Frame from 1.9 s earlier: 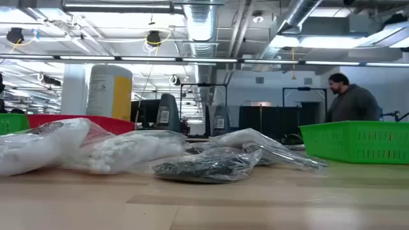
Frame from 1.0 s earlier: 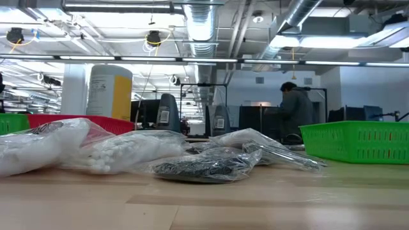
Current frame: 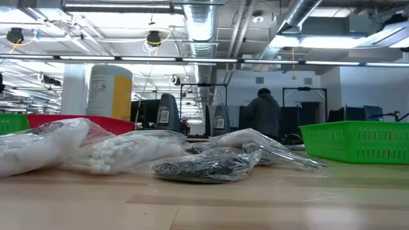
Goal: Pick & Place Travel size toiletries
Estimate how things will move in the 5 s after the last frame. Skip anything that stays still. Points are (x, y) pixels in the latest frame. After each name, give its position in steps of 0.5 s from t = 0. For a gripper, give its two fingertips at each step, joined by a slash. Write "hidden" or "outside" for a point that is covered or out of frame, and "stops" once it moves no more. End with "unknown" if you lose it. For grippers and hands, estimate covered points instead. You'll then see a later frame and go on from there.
gray deodorant bottle: (220, 122) (220, 122) (220, 122) (220, 122) (220, 122) (220, 122) (220, 122) (220, 122) (220, 122) (223, 119) (242, 93)
robot's right gripper: outside outside outside (275, 25)/(275, 25) (255, 48)/(255, 48) (238, 77)/(241, 79) (224, 94)/(230, 97) (214, 112)/(220, 114) (209, 119)/(213, 120) (210, 119)/(212, 119) (228, 79)/(229, 81)

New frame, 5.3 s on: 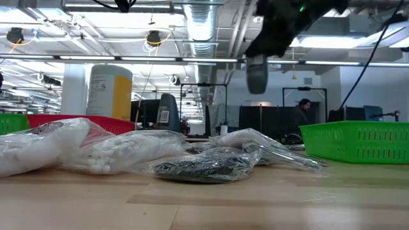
gray deodorant bottle: (257, 72) (298, 72) (339, 82) (374, 92) (377, 99) (381, 106) (390, 124) (398, 125) stops
robot's left gripper: outside outside outside (155, 9)/(155, 9) (154, 15)/(154, 15) (154, 14)/(154, 14) (154, 14)/(154, 14) (161, 34)/(159, 30) (175, 77)/(175, 69) (175, 98)/(176, 94) (176, 116)/(177, 115)
robot's right gripper: (245, 56)/(246, 59) (295, 45)/(296, 48) (335, 63)/(338, 64) (357, 85)/(362, 86) (362, 92)/(367, 93) (361, 96)/(368, 95) (362, 96)/(367, 95) (351, 72)/(356, 72) (339, 53)/(343, 54) (336, 51)/(340, 52) (335, 51)/(339, 52)

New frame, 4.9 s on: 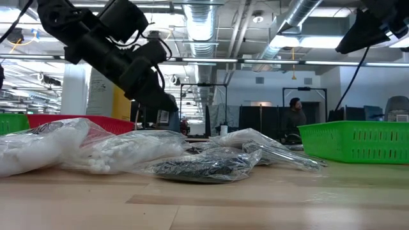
gray deodorant bottle: (168, 118) (168, 118) (168, 109) (179, 69) (208, 50) (230, 40) (246, 37) (252, 34) (252, 34) (258, 35) (289, 44)
robot's left gripper: (176, 113)/(177, 112) (177, 116)/(177, 116) (178, 106)/(179, 104) (187, 54)/(188, 50) (215, 35)/(216, 30) (235, 20)/(237, 15) (255, 17)/(257, 12) (256, 15)/(258, 9) (256, 13)/(258, 8) (254, 17)/(258, 9) (244, 21)/(248, 14)
robot's right gripper: (335, 51)/(339, 52) (335, 51)/(339, 52) (335, 50)/(339, 52) (320, 41)/(323, 43) (296, 37)/(299, 39) (272, 28)/(277, 34) (253, 37)/(258, 42) (245, 37)/(251, 43) (244, 41)/(248, 45) (246, 39)/(250, 44) (281, 51)/(285, 56)

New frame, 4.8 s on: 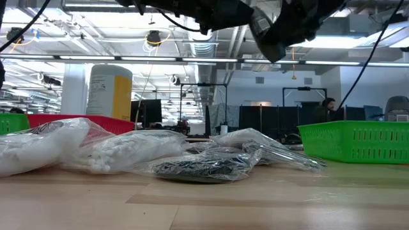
gray deodorant bottle: (267, 35) (323, 58) (367, 73) (395, 86) (399, 95) (400, 101) (400, 100) hidden hidden hidden hidden
green plastic basket: (358, 142) (358, 142) (358, 142) (358, 142) (358, 142) (358, 142) (354, 142) (349, 142) stops
robot's left gripper: (248, 19)/(253, 12) (237, 36)/(241, 29) (233, 46)/(237, 40) (234, 44)/(238, 37) (234, 44)/(238, 37) (234, 44)/(238, 37) (234, 45)/(237, 38) (234, 46)/(237, 39) (224, 63)/(225, 56) (223, 100)/(219, 103) (217, 134)/(212, 143)
robot's right gripper: (262, 45)/(266, 49) (321, 67)/(325, 71) (389, 83)/(395, 86) outside outside outside outside outside (375, 78)/(378, 80) (338, 68)/(339, 70) (316, 66)/(318, 68)

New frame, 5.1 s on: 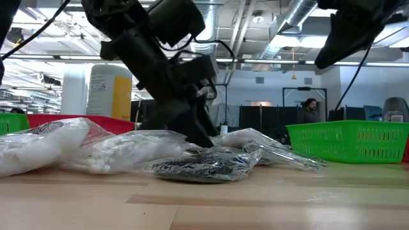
clear bag of cotton swabs: (244, 142) (248, 144) (243, 129) (237, 114) (229, 56) (231, 45) (234, 36) (236, 27) (235, 29) (235, 30) (272, 56)
robot's left gripper: (215, 136)/(211, 147) (220, 145)/(216, 155) (223, 142)/(223, 143) (228, 89)/(228, 89) (224, 32)/(224, 32) (223, 20)/(223, 20) (226, 9)/(226, 9) (228, 1)/(228, 1) outside (212, 13)/(213, 14) (207, 20)/(209, 22)
robot's right gripper: (315, 66)/(317, 68) (315, 67)/(316, 69) (315, 67)/(316, 69) (308, 60)/(308, 62) (290, 46)/(290, 50) (272, 31)/(272, 36) (265, 34)/(267, 43) (255, 27)/(257, 36) (255, 30)/(255, 30) (255, 30)/(255, 30) (280, 57)/(280, 57)

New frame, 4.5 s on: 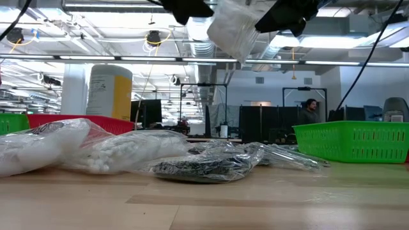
clear bag of cotton swabs: (235, 30) (272, 56) (309, 81) (330, 100) (328, 112) (325, 117) (324, 123) (323, 126) stops
robot's left gripper: (212, 13)/(213, 14) (207, 20)/(209, 22) (216, 30)/(218, 31) (222, 26)/(222, 24) (224, 24)/(224, 22) (224, 24)/(224, 22) (224, 25)/(224, 22) (222, 52)/(224, 50) (220, 111)/(225, 111) (219, 130)/(225, 131) (222, 146)/(228, 146)
robot's right gripper: (255, 30)/(255, 30) (280, 57)/(280, 57) (327, 70)/(327, 70) (352, 95)/(352, 95) (351, 111)/(351, 111) (344, 110)/(345, 110) (340, 102)/(342, 101) (322, 69)/(324, 71) (301, 53)/(304, 58) (296, 61)/(299, 64) (290, 75)/(292, 75)

